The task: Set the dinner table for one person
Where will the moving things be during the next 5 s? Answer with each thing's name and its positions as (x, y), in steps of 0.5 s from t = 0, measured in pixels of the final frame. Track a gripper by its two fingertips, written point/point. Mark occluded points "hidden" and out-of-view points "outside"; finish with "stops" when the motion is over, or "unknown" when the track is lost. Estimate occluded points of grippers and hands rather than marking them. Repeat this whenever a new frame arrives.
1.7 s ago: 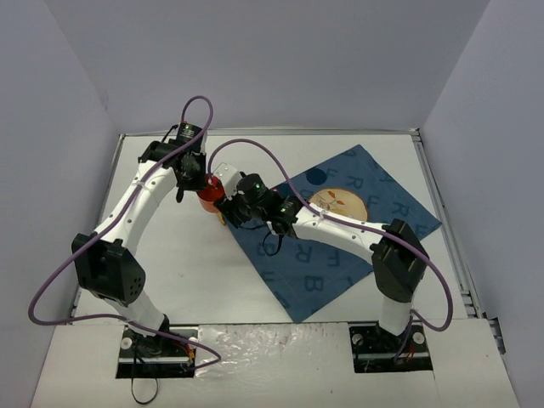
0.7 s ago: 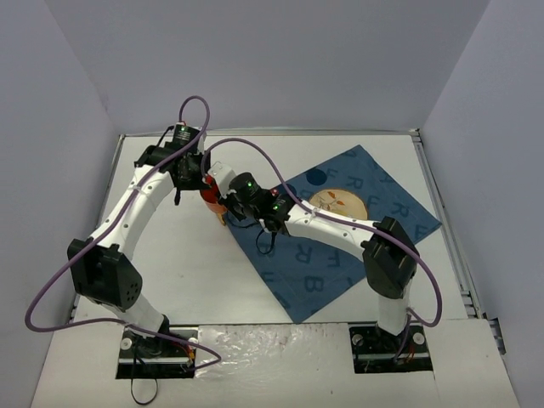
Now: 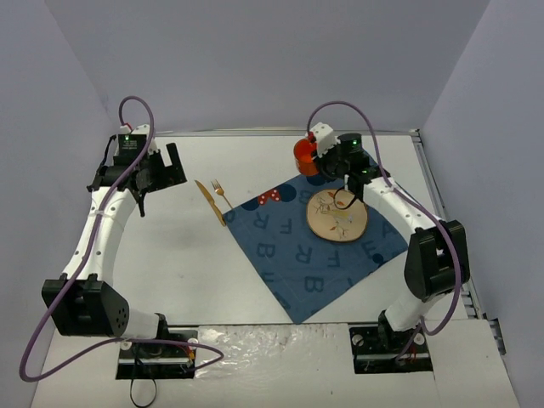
orange mug: (308, 157) (353, 144) (357, 149) (362, 151) stops
robot's left gripper: (154, 185)/(184, 178) (153, 192)/(182, 185) (153, 191)/(182, 184) (154, 192)/(183, 185) (154, 193)/(183, 186) (152, 195)/(180, 186) (179, 201)/(206, 192) (215, 195)/(232, 190) (221, 203)/(230, 200) (227, 200)/(228, 200) (210, 189)/(210, 189)
robot's right gripper: (318, 166)/(320, 164) (362, 151)/(364, 150) (366, 155)/(368, 153) (369, 157)/(370, 156) (367, 159)/(370, 157) (363, 152)/(386, 141) (336, 146)/(367, 143) (334, 187)/(360, 189) (332, 199)/(357, 200) (331, 203)/(356, 202) (330, 205)/(355, 204)

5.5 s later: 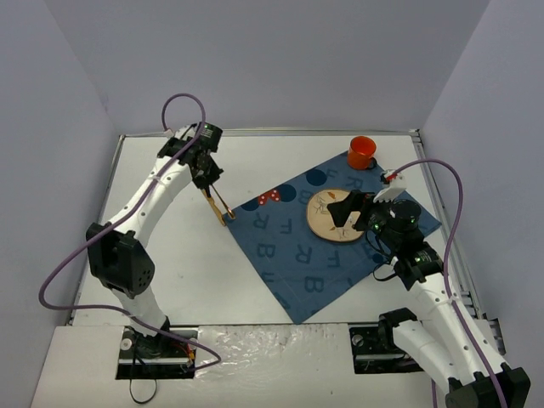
gold fork: (219, 198) (264, 237) (280, 250) stops
gold knife: (211, 201) (211, 201) (211, 201) (211, 201) (211, 201) hidden (211, 201) hidden hidden (205, 207) (206, 247)
robot's left gripper: (212, 183)/(212, 183) (266, 228)/(266, 228) (278, 242)/(278, 242) (280, 244)/(280, 244) (277, 248)/(281, 245) (241, 221)/(258, 209) (158, 201)/(185, 186) (125, 210)/(154, 197) (112, 212)/(140, 196) stops
robot's right gripper: (329, 205)/(354, 204) (330, 206)/(354, 206) (331, 210)/(356, 209) (331, 211)/(356, 210) (330, 213)/(355, 212) (329, 214)/(354, 211) (286, 220)/(310, 209) (227, 211)/(244, 194) (209, 218)/(217, 206) (209, 212)/(211, 210) (217, 255)/(218, 252)

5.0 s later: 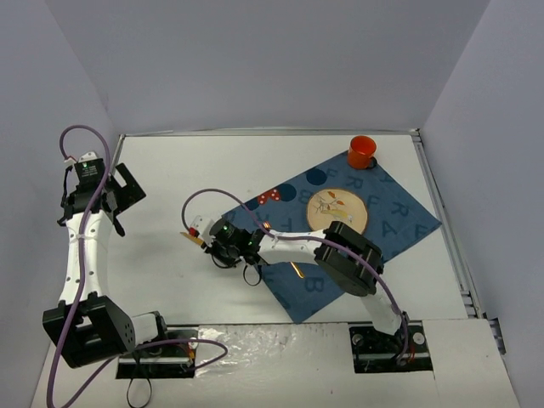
gold knife: (206, 247) (225, 274) (233, 275) (234, 275) (235, 273) (241, 263) (263, 225) (284, 203) (345, 187) (374, 188) (381, 195)
robot's left gripper: (110, 213)/(138, 196) (112, 212)/(140, 195) (113, 214)/(141, 197) (114, 213)/(142, 197) (114, 213)/(142, 197) (114, 213)/(142, 197) (115, 213)/(142, 196) (119, 211)/(146, 195) (127, 208)/(153, 192) stops
robot's right gripper: (217, 255)/(218, 253) (238, 281)/(239, 279) (237, 283)/(242, 275) (233, 285)/(237, 277) (234, 282)/(235, 281) (249, 265)/(250, 264) (270, 226)/(271, 225) (293, 201)/(295, 200) (351, 189)/(353, 188) (374, 191)/(376, 191) (383, 200)/(384, 199)

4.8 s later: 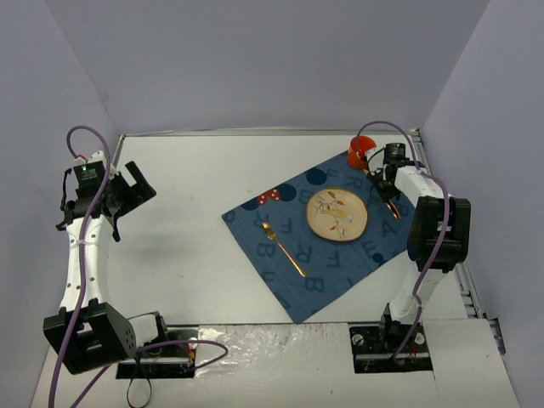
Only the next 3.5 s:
robot's left gripper: (128, 208)/(154, 192) (127, 208)/(153, 192) (126, 208)/(152, 192) (126, 208)/(152, 192) (125, 206)/(152, 190) (134, 198)/(163, 188) (128, 214)/(160, 206) (131, 226)/(162, 217)
robot's right gripper: (383, 197)/(384, 196) (383, 201)/(384, 200) (383, 197)/(384, 196) (377, 197)/(388, 189) (410, 143)/(444, 136) (440, 175)/(486, 187) (442, 218)/(484, 230) (430, 219)/(470, 230)

